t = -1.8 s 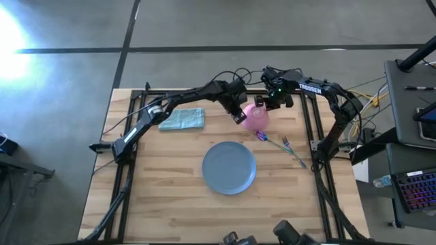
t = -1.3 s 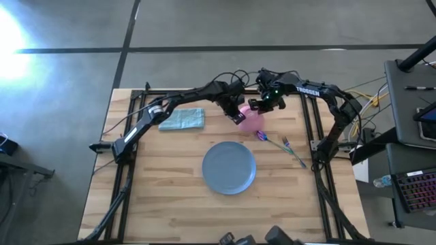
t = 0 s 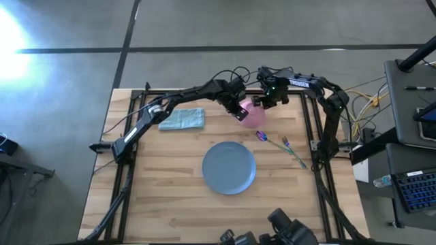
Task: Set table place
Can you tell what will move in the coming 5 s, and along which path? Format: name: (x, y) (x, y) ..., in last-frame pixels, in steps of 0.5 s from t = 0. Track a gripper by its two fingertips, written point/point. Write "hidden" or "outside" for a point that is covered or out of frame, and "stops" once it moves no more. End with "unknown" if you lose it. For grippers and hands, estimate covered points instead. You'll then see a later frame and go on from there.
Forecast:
pink bowl: (251, 114) (248, 112) (246, 112) (246, 113) (246, 115) (245, 116) (239, 122) (232, 132) (229, 139) (228, 143) (230, 153)
robot's left gripper: (240, 115)/(240, 115) (236, 117)/(236, 117) (234, 118)/(234, 118) (235, 116)/(235, 116) (233, 120)/(233, 120) (232, 121)/(232, 121) (222, 126)/(222, 126) (216, 134)/(216, 134) (216, 142)/(216, 142) (214, 147)/(214, 147) (208, 155)/(208, 155)
robot's right gripper: (264, 109)/(264, 109) (257, 100)/(257, 100) (254, 104)/(254, 104) (253, 100)/(253, 100) (254, 106)/(254, 106) (253, 106)/(253, 106) (249, 116)/(249, 116) (245, 127)/(245, 127) (244, 134)/(244, 134) (243, 143)/(243, 143) (239, 152)/(239, 152)

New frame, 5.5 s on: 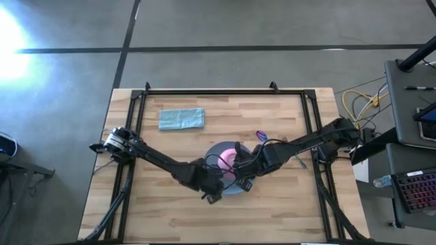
pink bowl: (232, 164) (232, 164) (232, 165) (226, 166) (220, 170) (217, 172) stops
blue plate: (229, 167) (229, 167) (229, 167) (228, 168) (228, 170) (228, 172) stops
robot's left gripper: (216, 181)/(216, 181) (215, 171)/(215, 171) (200, 164)/(200, 164) (199, 166)/(199, 166) (203, 170)/(203, 170) (203, 170)/(203, 170) (204, 169)/(204, 169) (206, 170)/(206, 170) (206, 168)/(206, 168) (203, 169)/(203, 169) (202, 169)/(202, 169)
robot's right gripper: (247, 170)/(247, 170) (241, 166)/(242, 165) (246, 158)/(246, 158) (239, 162)/(239, 162) (236, 168)/(236, 168) (233, 173)/(233, 173) (232, 176)/(232, 176) (235, 175)/(235, 175) stops

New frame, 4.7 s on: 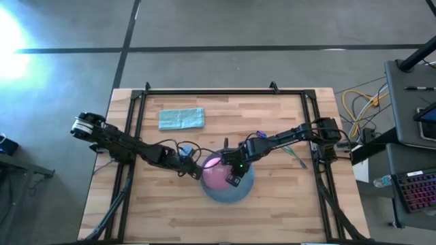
pink bowl: (217, 174) (217, 174) (217, 175) (213, 173) (209, 171) (207, 169) (207, 169) (208, 170) (211, 171) (208, 167) (202, 161)
blue plate: (227, 176) (227, 176) (225, 176) (222, 175) (216, 174) (212, 172) (211, 171) (211, 171) (213, 172) (209, 169) (203, 164)
robot's left gripper: (201, 169)/(201, 169) (204, 168)/(204, 168) (205, 167)/(205, 167) (209, 166)/(209, 166) (216, 166)/(216, 166) (204, 161)/(204, 161) (199, 157)/(199, 157) (196, 157)/(196, 157) (203, 162)/(203, 162) (209, 159)/(209, 159) (210, 158)/(210, 158)
robot's right gripper: (236, 175)/(236, 175) (235, 175)/(236, 175) (233, 176)/(234, 176) (234, 176)/(234, 176) (226, 174)/(226, 174) (228, 174)/(228, 174) (224, 174)/(224, 174) (225, 179)/(225, 179) (223, 181)/(223, 181) (222, 179)/(222, 179) (217, 170)/(217, 170)

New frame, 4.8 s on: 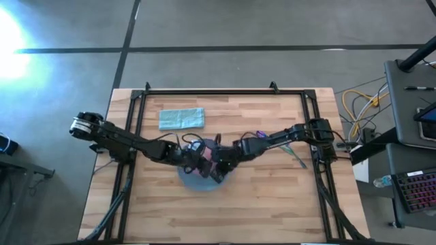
pink bowl: (204, 161) (200, 161) (200, 159) (202, 154) (201, 152) (201, 155) (200, 159) (201, 160) (204, 162) (208, 164) (211, 167)
blue plate: (204, 165) (203, 164) (203, 163) (205, 162) (206, 163) (211, 165) stops
robot's left gripper: (213, 164)/(213, 164) (196, 150)/(196, 150) (195, 150)/(195, 150) (192, 143)/(192, 143) (190, 144)/(190, 144) (188, 146)/(188, 146) (187, 148)/(187, 148) (187, 149)/(187, 149) (186, 149)/(186, 149) (197, 155)/(197, 155) (199, 157)/(199, 157)
robot's right gripper: (216, 171)/(216, 171) (218, 172)/(218, 172) (222, 173)/(222, 173) (224, 174)/(224, 174) (226, 174)/(226, 174) (224, 170)/(224, 170) (223, 167)/(223, 167) (222, 156)/(222, 156) (222, 157)/(223, 157) (225, 157)/(225, 157) (229, 156)/(229, 156)

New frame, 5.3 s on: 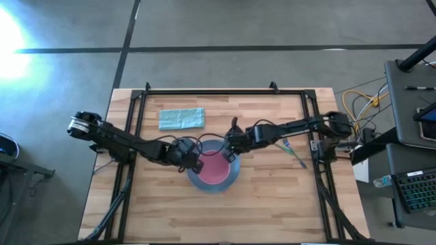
iridescent spoon: (273, 142) (273, 142) (273, 142) (273, 142) (273, 142) (266, 141) (234, 109) (214, 93) (210, 92) (209, 94) (210, 98)
robot's left gripper: (201, 156)/(201, 156) (199, 146)/(199, 146) (199, 150)/(199, 150) (203, 142)/(203, 142) (202, 142)/(202, 142) (202, 135)/(202, 135) (200, 129)/(200, 129) (196, 116)/(196, 116) (193, 101)/(193, 101) (195, 106)/(196, 106) (195, 108)/(199, 118)
robot's right gripper: (233, 147)/(233, 147) (262, 136)/(262, 136) (271, 141)/(272, 139) (272, 141)/(274, 139) (271, 143)/(273, 140) (268, 142)/(269, 141) (233, 109)/(233, 109) (213, 90)/(213, 91) (209, 88)/(210, 88) (210, 91)/(210, 92) (211, 97)/(211, 97)

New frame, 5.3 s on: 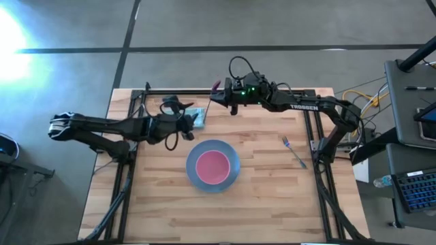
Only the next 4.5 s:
iridescent spoon: (210, 100) (210, 103) (209, 104) (208, 108) (207, 111) (201, 115) (194, 121) (196, 139) (203, 149) (206, 151)
robot's left gripper: (192, 102)/(196, 112) (209, 107)/(212, 116) (210, 106)/(213, 113) (209, 107)/(209, 107) (208, 109)/(208, 109) (203, 114)/(203, 114) (192, 112)/(192, 112) (198, 133)/(198, 133) (209, 145)/(209, 145) (203, 146)/(203, 146)
robot's right gripper: (211, 97)/(211, 97) (210, 100)/(210, 100) (209, 104)/(209, 104) (209, 104)/(210, 104) (211, 109)/(211, 110) (222, 106)/(222, 106) (223, 105)/(223, 105) (225, 104)/(225, 104) (229, 113)/(229, 113) (230, 115)/(230, 115)

